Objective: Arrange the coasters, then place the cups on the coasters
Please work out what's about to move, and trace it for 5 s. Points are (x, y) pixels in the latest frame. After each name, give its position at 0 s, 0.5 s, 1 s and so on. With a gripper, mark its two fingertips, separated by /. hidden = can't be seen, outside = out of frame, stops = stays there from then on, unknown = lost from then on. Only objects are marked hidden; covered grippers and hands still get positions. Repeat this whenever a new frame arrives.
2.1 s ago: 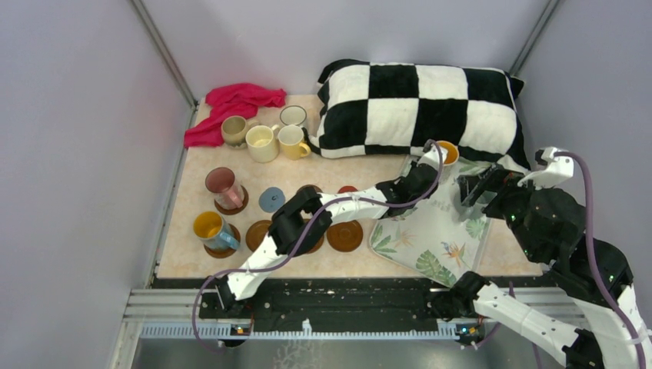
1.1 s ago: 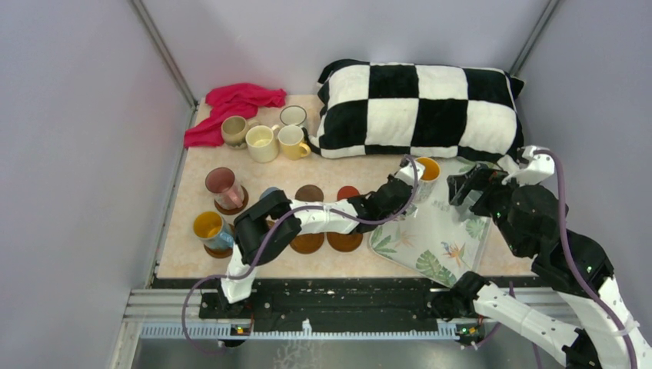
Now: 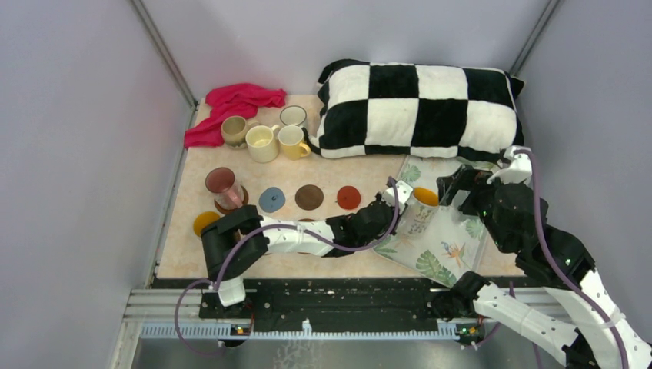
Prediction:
white patterned mug with orange interior: (419, 212) (420, 217) (423, 221) (425, 225) (427, 227) (428, 227) (428, 227) (429, 227) (429, 227) (416, 224) (385, 215)
robot's left gripper: (400, 207)/(405, 210) (400, 217)/(405, 221) (401, 224)/(406, 228) (403, 241)/(408, 246) (400, 242)/(407, 249) (396, 242)/(407, 253) (404, 233)/(419, 249) (400, 234)/(412, 247) (406, 239)/(410, 244) (398, 237)/(402, 242) (372, 232)/(377, 235)
robot's right gripper: (439, 177)/(474, 182) (435, 179)/(470, 183) (432, 179)/(468, 183) (432, 179)/(467, 183) (427, 180)/(462, 182) stops

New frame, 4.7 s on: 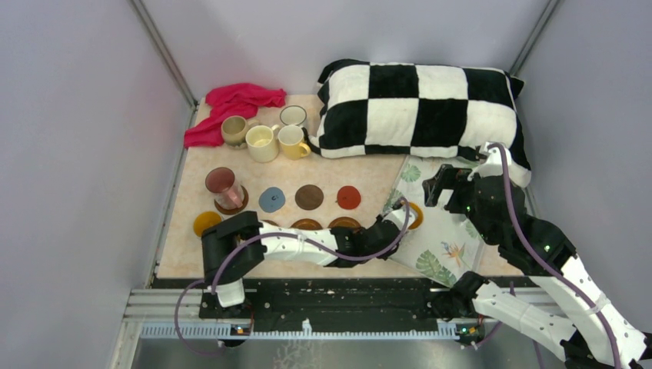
white patterned mug with orange interior: (407, 221) (365, 209) (299, 215) (268, 219) (262, 222) (256, 225) (255, 225) (255, 226) (257, 227) (258, 228) hidden
robot's left gripper: (389, 235)/(393, 239) (354, 226)/(360, 229) (301, 231)/(307, 230) (266, 238)/(272, 235) (262, 240)/(267, 237) (264, 244)/(269, 241) (265, 245)/(270, 242) (265, 244)/(271, 241) (252, 249)/(279, 234) (252, 237)/(281, 222) (265, 207)/(297, 199)

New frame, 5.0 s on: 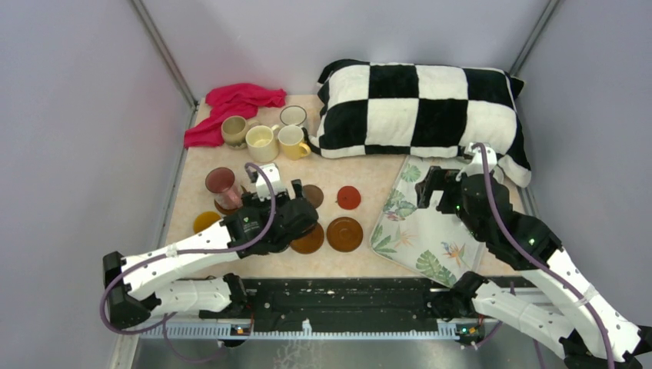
grey mug: hidden (487, 184) (487, 184) (487, 184) (487, 184) (487, 184) (485, 184) (459, 187) (430, 190) (416, 195) (409, 200)
robot's left gripper: (266, 205)/(298, 197) (304, 183)/(335, 185) (321, 179)/(350, 185) (326, 177)/(354, 184) (324, 174)/(352, 181) (323, 174)/(350, 182) (318, 174)/(346, 181) (315, 174)/(343, 181) (307, 173)/(336, 180) (303, 175)/(332, 180) (300, 176)/(329, 180)
robot's right gripper: (417, 184)/(452, 185) (421, 190)/(456, 194) (446, 198)/(478, 213) (453, 206)/(479, 226) (452, 205)/(472, 220) (456, 213)/(464, 219) (459, 215)/(463, 218) (445, 208)/(449, 210) (430, 205)/(436, 206) (422, 203)/(428, 204) (418, 205)/(423, 205)

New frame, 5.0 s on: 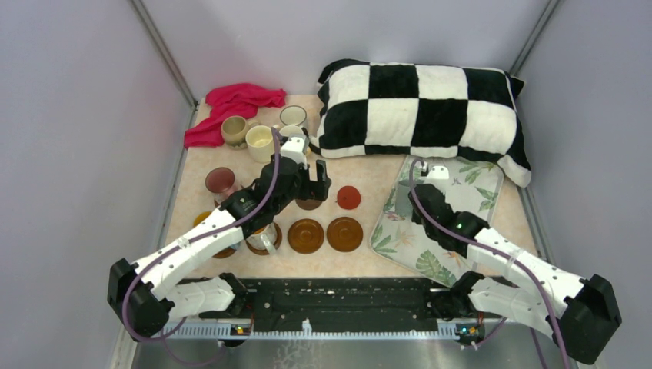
grey mug: (409, 201) (406, 205) (403, 209) (400, 212) (401, 212) (404, 208) (401, 201) (368, 204) (348, 215) (346, 222) (344, 227)
robot's left gripper: (300, 176)/(329, 181) (300, 178)/(329, 183) (299, 180)/(327, 184) (298, 180)/(326, 184) (297, 179)/(326, 183) (297, 179)/(326, 183) (297, 179)/(326, 183) (287, 176)/(317, 179) (276, 172)/(307, 173) stops
robot's right gripper: (417, 205)/(422, 205) (405, 211)/(410, 211) (403, 225)/(412, 225) (403, 230)/(414, 230) (405, 225)/(409, 225) (412, 225)/(417, 225) (408, 216)/(413, 216) (373, 216)/(378, 214) (356, 231)/(361, 229) (352, 238)/(357, 236) (353, 243)/(357, 241)

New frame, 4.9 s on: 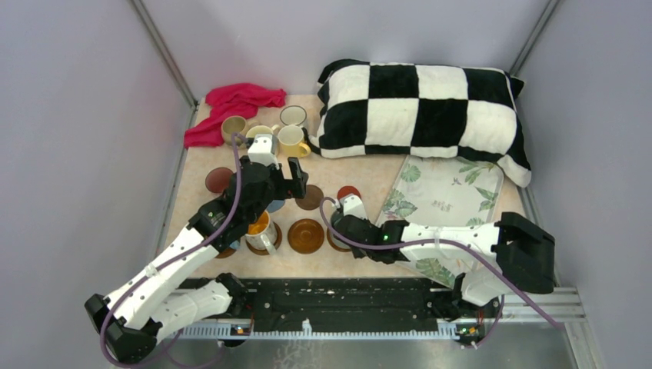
robot's left gripper: (275, 173)/(306, 174) (276, 173)/(306, 174) (276, 173)/(307, 174) (278, 174)/(309, 175) (276, 176)/(306, 172) (263, 163)/(292, 154) (255, 160)/(283, 149) (255, 160)/(282, 149) (259, 153)/(285, 141) (264, 144)/(289, 131) (269, 134)/(293, 121)
robot's right gripper: (354, 244)/(357, 241) (353, 244)/(357, 241) (347, 245)/(360, 238) (343, 242)/(371, 228) (354, 222)/(384, 209) (357, 204)/(386, 191) (352, 199)/(380, 185) (352, 197)/(379, 184) (352, 195)/(379, 182) (353, 192)/(381, 179) (356, 187)/(385, 174)

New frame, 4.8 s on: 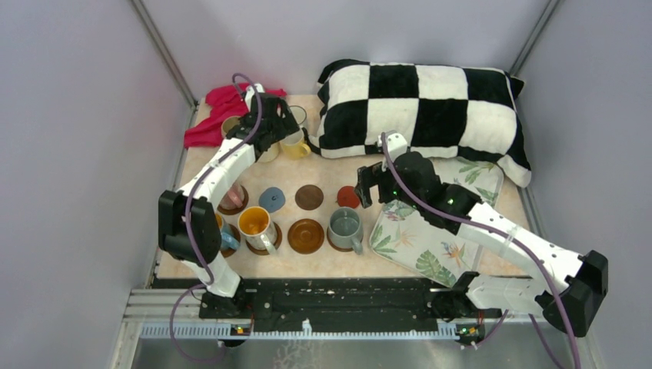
robot's left gripper: (267, 137)/(292, 125) (271, 135)/(295, 123) (275, 132)/(298, 119) (276, 131)/(299, 118) (270, 121)/(290, 107) (272, 124)/(292, 109) (272, 125)/(291, 109) (273, 129)/(292, 114) (273, 134)/(293, 120) (271, 138)/(292, 124) (265, 143)/(286, 128)

